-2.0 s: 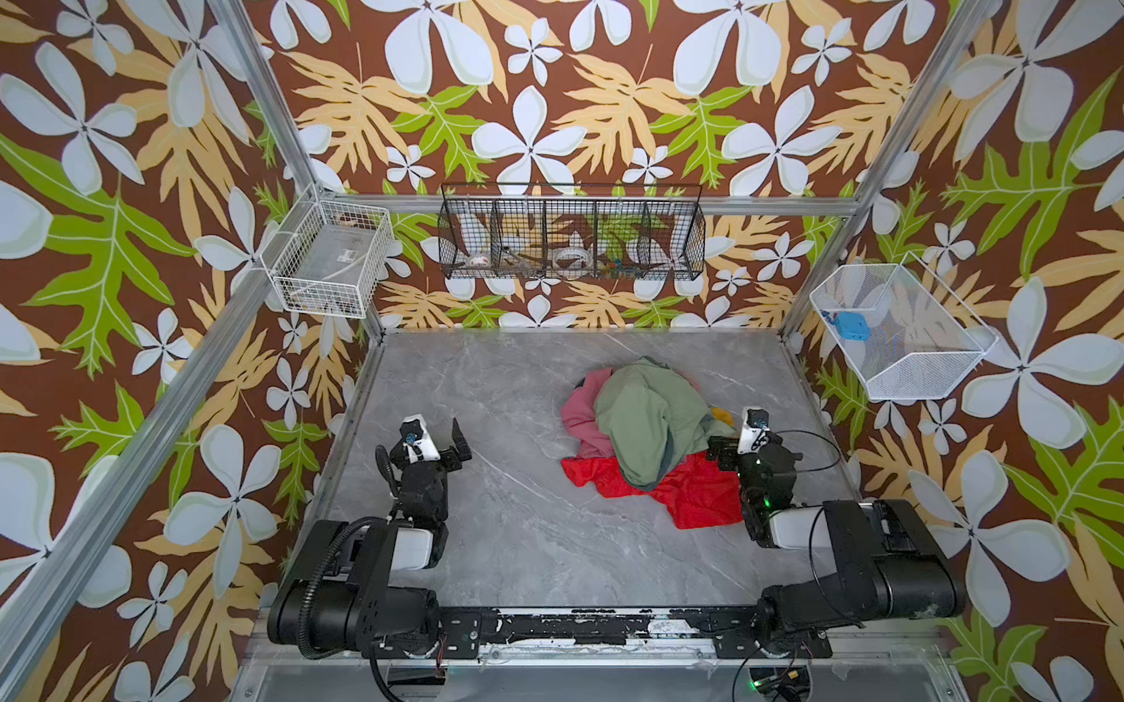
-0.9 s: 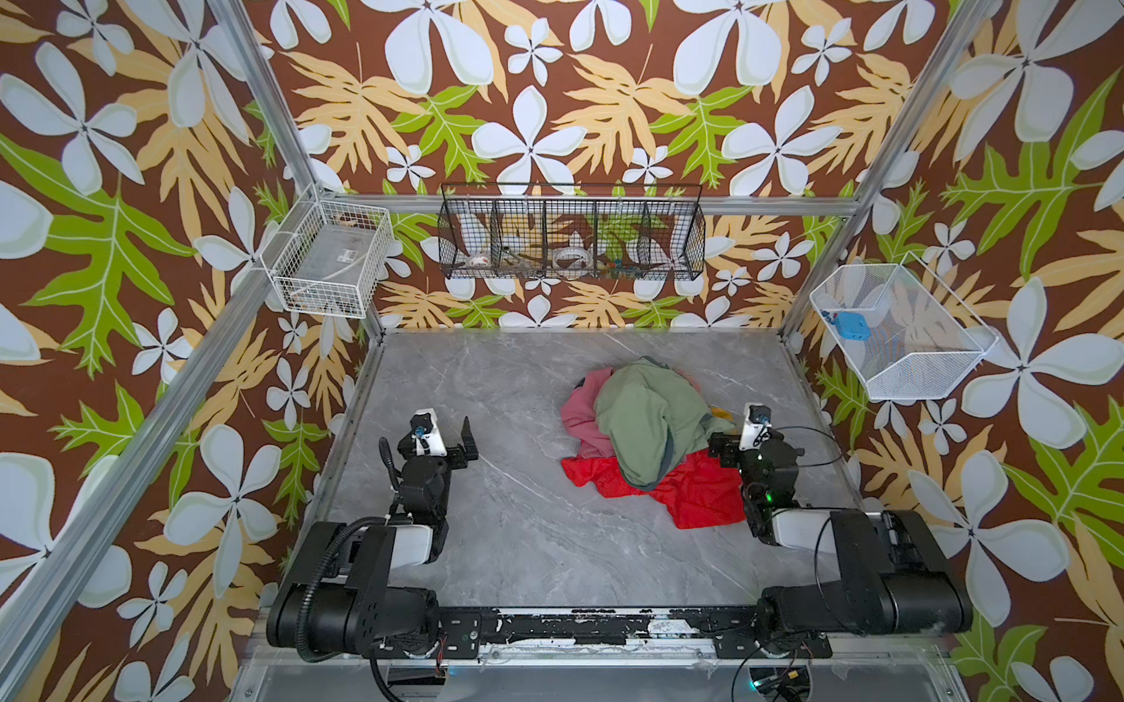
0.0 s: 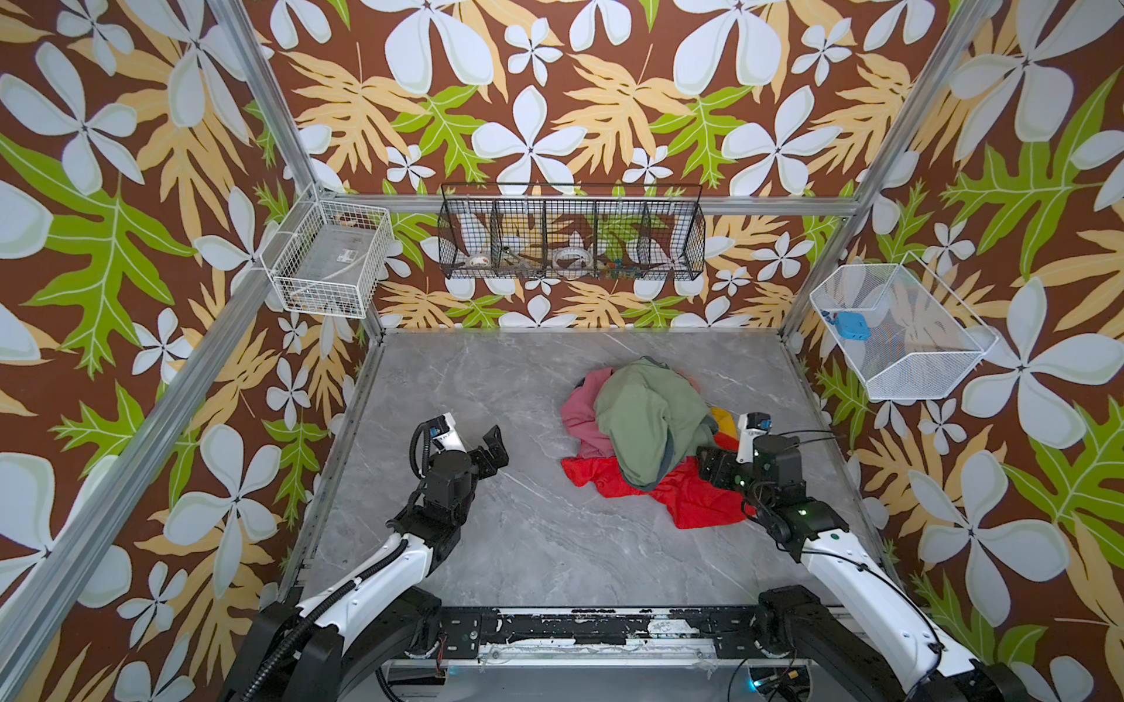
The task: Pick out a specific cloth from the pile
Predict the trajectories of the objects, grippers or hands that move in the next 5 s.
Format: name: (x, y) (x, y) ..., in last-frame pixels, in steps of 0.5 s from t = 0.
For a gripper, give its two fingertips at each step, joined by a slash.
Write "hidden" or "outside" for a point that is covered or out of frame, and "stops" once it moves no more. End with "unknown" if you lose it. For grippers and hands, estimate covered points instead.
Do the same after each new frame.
robot's left gripper: (457, 442)/(497, 428) (446, 456)/(486, 441) (448, 461)/(487, 446) (451, 462)/(490, 447) (454, 462)/(493, 447) (465, 460)/(504, 449) (468, 461)/(508, 451) stops
robot's right gripper: (699, 450)/(732, 458) (674, 496)/(702, 505) (663, 498)/(689, 505) (672, 495)/(676, 497) (678, 468)/(680, 469) (688, 443)/(689, 443) (682, 485)/(695, 486) (664, 493)/(696, 496) (679, 482)/(681, 482) (699, 451)/(700, 451) (708, 434)/(709, 434)

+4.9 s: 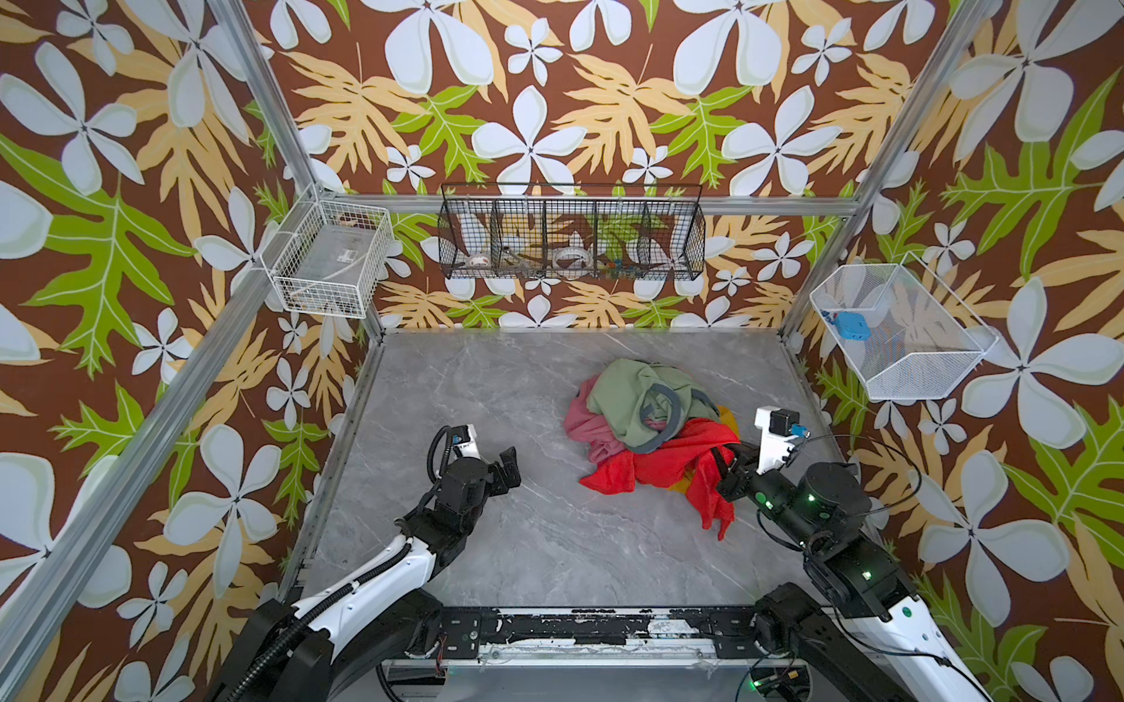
red cloth: (676, 465) (688, 461) (692, 474) (693, 470) (699, 464) (697, 467) (693, 471) (679, 467) (653, 481) (612, 493) (555, 491)
pink cloth: (620, 421) (624, 430) (627, 436) (635, 437) (646, 437) (651, 436) (654, 435) (659, 440) (666, 448) stops
yellow cloth: (708, 449) (708, 449) (712, 446) (714, 446) (718, 444) (722, 445) (726, 447) stops
robot's left gripper: (474, 458)/(514, 450) (480, 458)/(520, 451) (513, 444)/(554, 445) (576, 417)/(618, 428) (593, 411)/(635, 423) (592, 408)/(634, 420) (590, 411)/(631, 423) (587, 411)/(629, 424) (565, 434)/(608, 446) (521, 462)/(567, 472) (471, 465)/(520, 459)
robot's right gripper: (708, 435)/(709, 435) (710, 427)/(711, 426) (713, 440)/(714, 440) (720, 433)/(721, 433) (717, 429)/(719, 428) (705, 414)/(706, 413) (726, 391)/(726, 390) (713, 388)/(713, 387) (663, 427)/(664, 426) (597, 440)/(598, 439) (526, 427)/(527, 425)

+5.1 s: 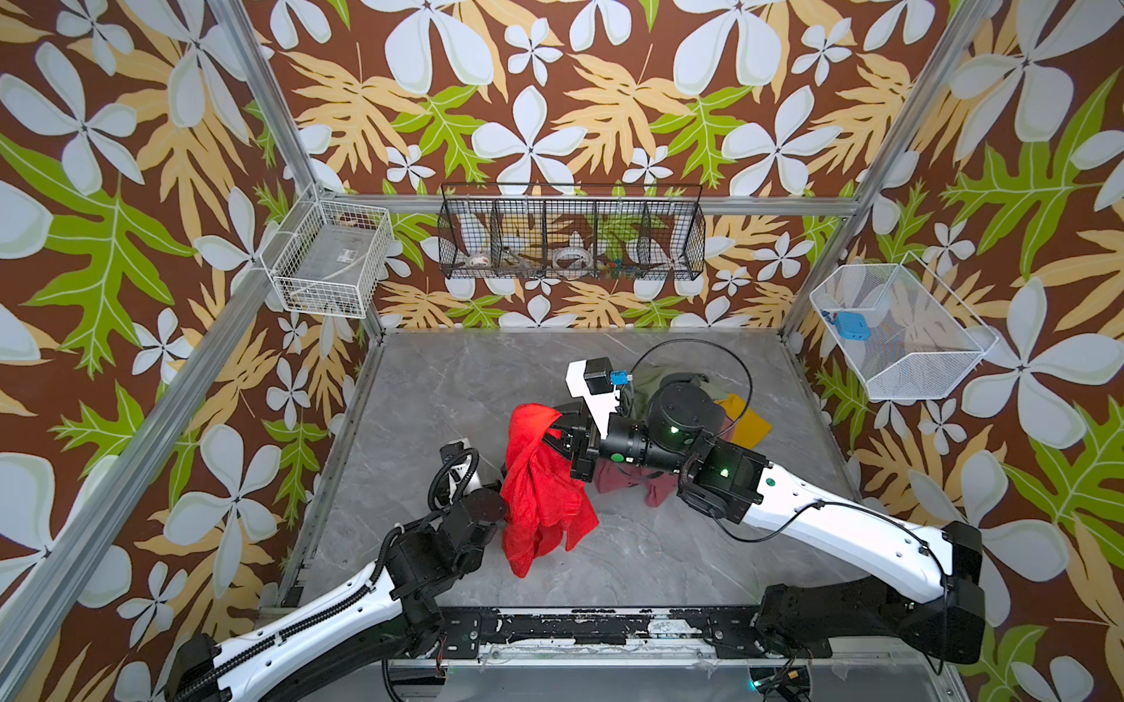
red cloth: (543, 490) (518, 500) (508, 503) (509, 504) (511, 504) (512, 504) (514, 502) (508, 486) (502, 483) (474, 440) (471, 412)
robot's left gripper: (462, 467)/(511, 458) (431, 474)/(481, 455) (420, 479)/(470, 457) (435, 476)/(484, 457) (443, 479)/(491, 461) (475, 488)/(523, 475) (509, 509)/(555, 506) (508, 501)/(545, 501) (516, 492)/(522, 491) (481, 445)/(487, 444) (480, 418)/(486, 418)
robot's right gripper: (520, 422)/(521, 420) (483, 450)/(484, 448) (501, 507)/(502, 506) (504, 526)/(507, 522) (502, 523)/(528, 485) (550, 497)/(581, 457) (621, 459)/(663, 430) (658, 458)/(704, 433) (669, 460)/(716, 438) (675, 456)/(724, 435) (687, 459)/(738, 440)

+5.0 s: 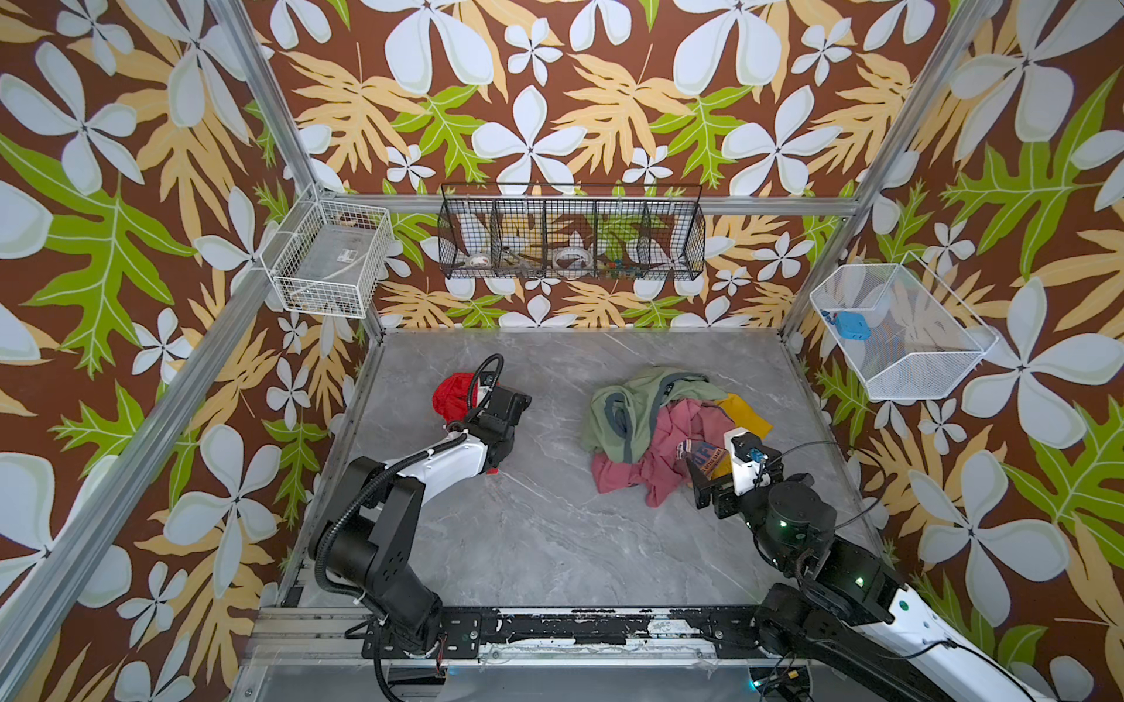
robot's left gripper: (480, 418)/(486, 418) (493, 414)/(499, 414) (494, 423)/(505, 425) (473, 410)/(516, 413) (462, 421)/(509, 418) (438, 432)/(486, 422) (429, 438)/(477, 428) (421, 438)/(470, 427) (406, 450)/(451, 438) (412, 430)/(458, 421) (413, 430)/(460, 421)
robot's right gripper: (687, 459)/(738, 440) (708, 437)/(759, 429) (723, 423)/(770, 427) (731, 424)/(780, 431) (745, 425)/(793, 434) (732, 432)/(776, 438) (731, 429)/(774, 435) (716, 424)/(760, 427) stops

